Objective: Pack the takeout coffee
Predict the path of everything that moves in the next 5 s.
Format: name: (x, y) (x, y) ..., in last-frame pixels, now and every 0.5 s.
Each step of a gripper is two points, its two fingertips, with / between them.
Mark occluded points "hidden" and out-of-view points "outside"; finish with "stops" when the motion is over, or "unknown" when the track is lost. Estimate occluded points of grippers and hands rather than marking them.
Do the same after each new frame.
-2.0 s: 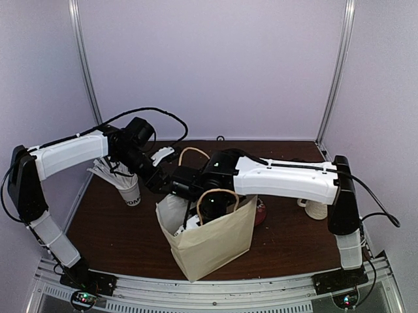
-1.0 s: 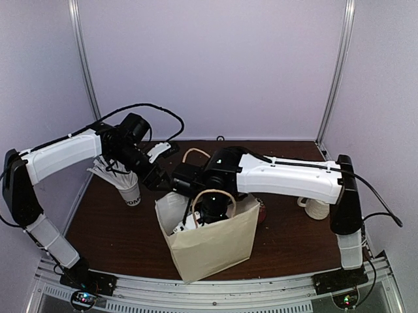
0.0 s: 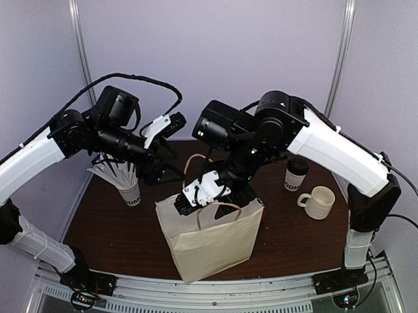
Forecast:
paper bag with handles: (209, 230) (209, 228) (194, 211) (191, 207) (185, 197) (181, 200) (191, 232) (188, 224) (180, 197) (176, 193) (175, 191)
brown cardboard cup carrier: hidden hidden hidden hidden hidden (181, 213) (184, 225) (183, 223) (180, 215) hidden hidden
robot's left gripper: (178, 158)/(184, 177) (203, 156)/(204, 159) (192, 148)/(192, 149) (182, 140)/(182, 140) (178, 131)/(178, 132) (188, 155)/(188, 156) (202, 206)/(202, 206) (192, 166)/(192, 166) (175, 146)/(176, 146) (158, 127)/(171, 146) (144, 138)/(154, 149)
robot's right gripper: (218, 217)/(206, 199) (256, 174)/(246, 153) (273, 149)/(273, 135) (267, 146)/(268, 133) (266, 148)/(267, 135) (266, 150)/(267, 137) (264, 152)/(265, 139) (265, 154)/(271, 133) (281, 146)/(291, 132) (281, 157)/(289, 146) (278, 161)/(286, 150)

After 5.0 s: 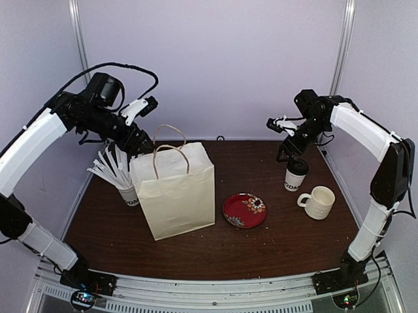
paper bag with handles: (175, 191) (176, 189) (187, 194) (193, 214) (192, 217) (189, 216) stops
white coffee cup with black lid: (295, 175) (295, 175) (295, 175) (295, 175) (295, 175) (295, 175) (295, 175) (295, 176) (297, 171) (286, 154) (266, 142)
robot's left gripper: (144, 138)/(154, 149) (159, 154)/(159, 154) (166, 159)/(166, 159) (174, 177)/(174, 177) (179, 178)/(180, 179) (176, 166)/(180, 173) (175, 168)/(179, 175) (173, 168)/(178, 176) (171, 166)/(176, 175) (168, 158)/(171, 162) (163, 152)/(169, 163)
robot's right gripper: (278, 161)/(286, 150) (278, 164)/(286, 155) (281, 162)/(289, 153) (286, 157)/(294, 148) (291, 164)/(300, 153) (296, 168)/(306, 155) (295, 169)/(303, 158) (295, 171)/(303, 161) (297, 170)/(304, 161) (282, 139)/(288, 124) (270, 137)/(272, 117)

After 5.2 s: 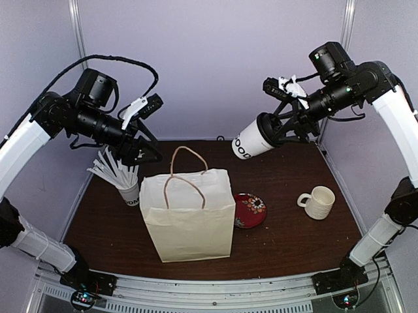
paper bag with handles: (189, 215) (185, 203) (183, 197) (180, 197) (180, 199) (184, 205) (179, 210) (175, 216) (175, 225) (186, 239) (187, 240)
brown cardboard cup carrier: hidden hidden (173, 195) (175, 202) (178, 209) (181, 211) (177, 216) (173, 222) (172, 228) (175, 233) (176, 233)
white coffee cup with black lid: (257, 137) (253, 139) (241, 151) (222, 172) (211, 189) (205, 203) (196, 214) (188, 221) (182, 227) hidden hidden
robot's left gripper: (158, 144)/(163, 160) (189, 151)/(189, 152) (176, 137)/(176, 137) (176, 149)/(177, 149) (179, 157)/(179, 157) (176, 146)/(176, 147) (177, 147)/(177, 147) (152, 135)/(162, 151) (141, 136)/(155, 156) (148, 136)/(165, 153) (150, 139)/(168, 157)
robot's right gripper: (273, 140)/(274, 119) (278, 146)/(277, 125) (259, 154)/(254, 130) (239, 178)/(231, 151) (224, 192)/(214, 163) (220, 207)/(208, 179) (192, 229)/(178, 201) (162, 224)/(152, 194) (196, 233)/(183, 207) (212, 246)/(196, 223) (212, 242)/(198, 220)

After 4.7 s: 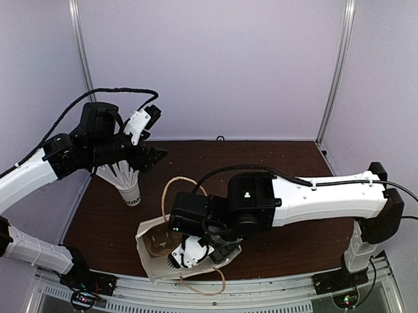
paper bag with handles: (188, 241) (187, 239) (186, 238) (189, 248) (189, 247) (188, 241) (184, 237) (182, 222) (177, 215) (175, 211) (174, 206)
robot's left gripper: (148, 135)/(166, 153) (151, 142)/(168, 159) (155, 152)/(170, 170) (150, 160)/(166, 177) (149, 159)/(164, 178) (154, 164)/(168, 182) (155, 165)/(169, 183) (152, 165)/(166, 183) (139, 154)/(156, 173) (104, 134)/(128, 147) (103, 137)/(126, 150)
robot's right gripper: (212, 247)/(197, 225) (210, 241)/(197, 218) (208, 239)/(198, 215) (216, 254)/(204, 231) (211, 248)/(200, 225) (210, 238)/(201, 214) (206, 241)/(197, 218) (200, 236)/(193, 212) (196, 229)/(189, 206) (192, 223)/(186, 202) (190, 217)/(185, 198)

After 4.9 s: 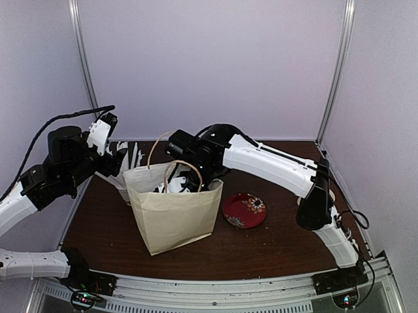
paper bag with handles: (174, 206) (173, 208) (174, 219) (177, 224) (180, 222) (185, 212) (186, 208) (188, 207) (189, 205) (185, 199) (181, 193)
white coffee cup with black lid: hidden hidden hidden hidden hidden (197, 220) (197, 216) hidden hidden hidden (195, 205)
robot's left gripper: (103, 137)/(126, 150) (99, 133)/(123, 146) (100, 133)/(124, 145) (102, 134)/(126, 146) (106, 133)/(129, 147) (131, 144)/(144, 162) (148, 150)/(156, 160) (160, 145)/(161, 145) (163, 143)/(164, 143) (164, 135)/(164, 135) (163, 133)/(164, 133)
robot's right gripper: (190, 217)/(185, 198) (190, 221)/(182, 202) (193, 230)/(183, 211) (194, 231)/(184, 212) (200, 237)/(188, 209) (201, 227)/(192, 200) (200, 226)/(191, 197) (207, 230)/(194, 199) (205, 224)/(191, 192) (201, 190)/(192, 155) (245, 145)/(248, 113)

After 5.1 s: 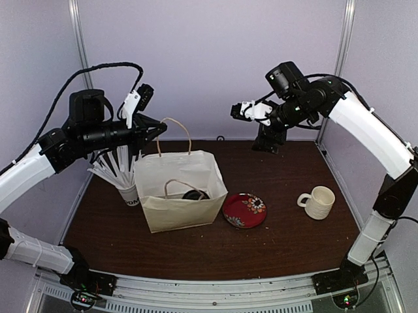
paper bag with handles: (180, 192) (167, 192) (178, 210) (187, 233) (185, 227) (173, 201) (167, 196) (163, 192) stops
brown cardboard cup carrier: hidden (170, 202) (168, 220) (171, 228) (170, 227) (167, 218) hidden hidden hidden hidden hidden
white coffee cup with black lid: (195, 205) (186, 205) (189, 215) (194, 226) (193, 224) (187, 211) hidden hidden hidden hidden hidden
robot's left gripper: (165, 127)/(165, 127) (162, 137)/(162, 137) (162, 166)/(162, 166) (168, 196)/(168, 196) (167, 187)/(167, 187) (153, 151)/(154, 152) (129, 126)/(147, 138) (86, 125)/(98, 129) (83, 162)/(91, 162) (91, 157)/(100, 154) (96, 147)/(102, 145)
robot's right gripper: (253, 149)/(258, 121) (254, 154)/(262, 130) (253, 158)/(260, 134) (253, 164)/(260, 141) (254, 168)/(260, 145) (256, 169)/(261, 145) (258, 171)/(263, 147) (274, 169)/(282, 149) (278, 171)/(287, 158) stops

